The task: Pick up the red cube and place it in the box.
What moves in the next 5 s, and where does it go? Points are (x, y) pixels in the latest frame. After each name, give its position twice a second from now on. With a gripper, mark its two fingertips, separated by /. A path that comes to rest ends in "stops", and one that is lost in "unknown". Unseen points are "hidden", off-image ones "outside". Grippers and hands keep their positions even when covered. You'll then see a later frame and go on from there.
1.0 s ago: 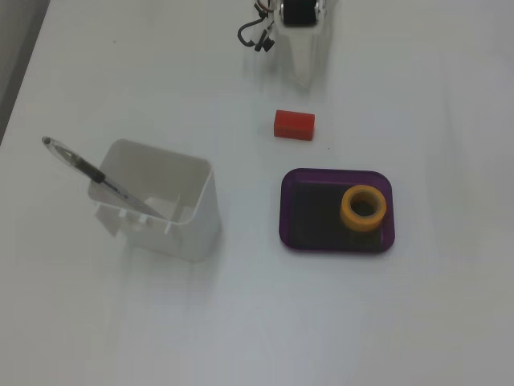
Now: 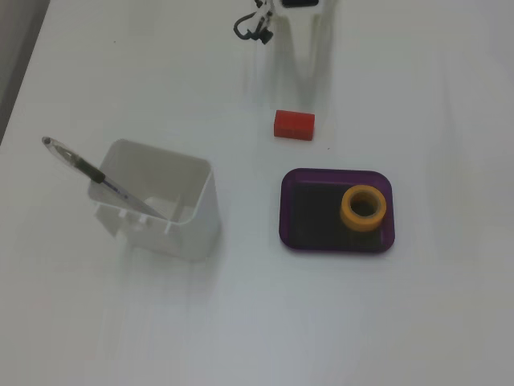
red cube: (294, 125) (294, 125) (294, 125) (295, 122) (323, 97) (378, 83) (343, 148) (320, 187) (316, 197) (316, 203) (316, 203)
gripper: (303, 74)/(303, 74) (304, 84)/(303, 88) (300, 105)/(297, 131) (299, 120)/(299, 133) (310, 107)/(311, 112) (393, 67)/(396, 67) (334, 169)/(335, 172) (322, 189)/(322, 193) (324, 193)/(325, 201) (337, 140)/(338, 151) (321, 49)/(321, 56)

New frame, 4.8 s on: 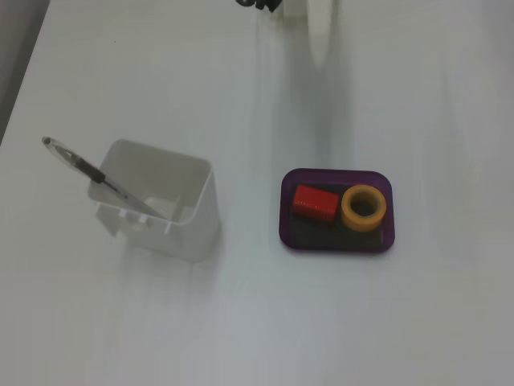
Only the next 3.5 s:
gripper: (326, 62)/(326, 68) (313, 63)/(312, 71) (308, 90)/(307, 97) (307, 89)/(307, 90) stops

